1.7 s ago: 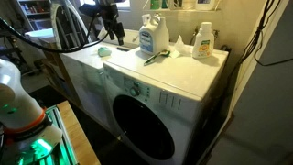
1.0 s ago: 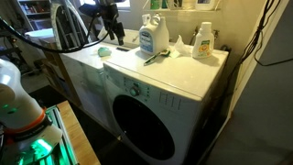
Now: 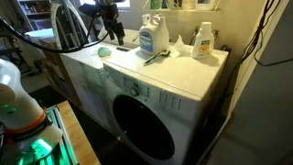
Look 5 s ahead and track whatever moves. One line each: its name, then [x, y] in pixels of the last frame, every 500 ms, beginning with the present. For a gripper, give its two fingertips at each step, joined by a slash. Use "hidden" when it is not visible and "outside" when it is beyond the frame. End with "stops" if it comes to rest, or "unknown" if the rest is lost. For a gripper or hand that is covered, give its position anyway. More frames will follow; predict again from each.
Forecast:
green and white scrub brush: [157, 57] [157, 57] [157, 57] [157, 57] [157, 57] [157, 57] [157, 57] [156, 55] [154, 51] [152, 47] [131, 44]
gripper: [122, 45]/[113, 40] [131, 46]/[122, 43] [144, 52]/[135, 48] [150, 58]/[141, 54] [153, 59]/[145, 56] [156, 59]/[147, 56] [157, 60]/[149, 57] [155, 61]/[152, 60] [155, 59]/[152, 58] [150, 52]/[148, 51] [127, 50]/[124, 49]

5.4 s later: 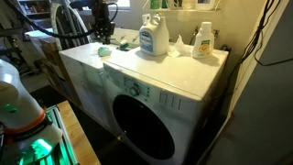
green and white scrub brush: [113, 41] [98, 41] [99, 46] [98, 49] [102, 50] [107, 50] [112, 51] [105, 51] [96, 52] [91, 50] [104, 42]
gripper: [109, 45]/[106, 45] [99, 43]/[95, 43] [98, 49]/[94, 49] [97, 50]/[94, 50] [104, 54]/[101, 54] [116, 51]/[113, 51] [116, 53]/[113, 54] [109, 53]/[106, 53] [97, 54]/[94, 54] [94, 50]/[90, 50] [109, 40]/[106, 41]

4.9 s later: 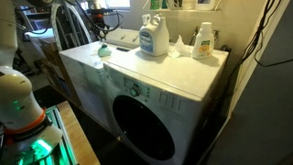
green and white scrub brush: [103, 41] [114, 44] [114, 44] [116, 48] [110, 51] [101, 54] [93, 57] [87, 59] [95, 56] [103, 52] [110, 50]
gripper: [106, 40]/[103, 40] [116, 45]/[113, 46] [116, 45]/[113, 46] [120, 51]/[117, 52] [116, 54]/[113, 55] [107, 55]/[104, 55] [100, 56]/[97, 57] [93, 56]/[90, 57] [100, 47]/[97, 48] [113, 50]/[110, 52] [115, 52]/[113, 53]

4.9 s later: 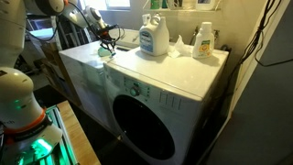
green and white scrub brush: [111, 49] [108, 51] [103, 52] [96, 53] [89, 55] [97, 51] [106, 47] [114, 46] [116, 50] [112, 52] [105, 54]
gripper: [115, 52]/[112, 53] [115, 53]/[112, 54] [108, 52]/[105, 53] [102, 53]/[99, 54] [93, 55]/[90, 56] [89, 50]/[86, 50] [104, 41]/[101, 42] [119, 47]/[116, 49] [120, 52]/[117, 53] [117, 54]/[115, 55] [111, 53]/[108, 54]

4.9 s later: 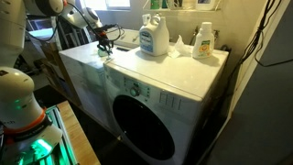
green and white scrub brush: [108, 53] [99, 56] [94, 53] [90, 49] [106, 39] [119, 40] [120, 40] [125, 42] [130, 47] [132, 53] [134, 55]
gripper: [113, 53]/[110, 54] [106, 55]/[103, 56] [96, 58]/[93, 58] [94, 49]/[91, 50] [110, 41]/[106, 42] [120, 44]/[116, 44] [120, 43]/[117, 44] [125, 44]/[122, 45] [131, 48]/[128, 49] [134, 51]/[131, 51] [136, 46]/[127, 48]

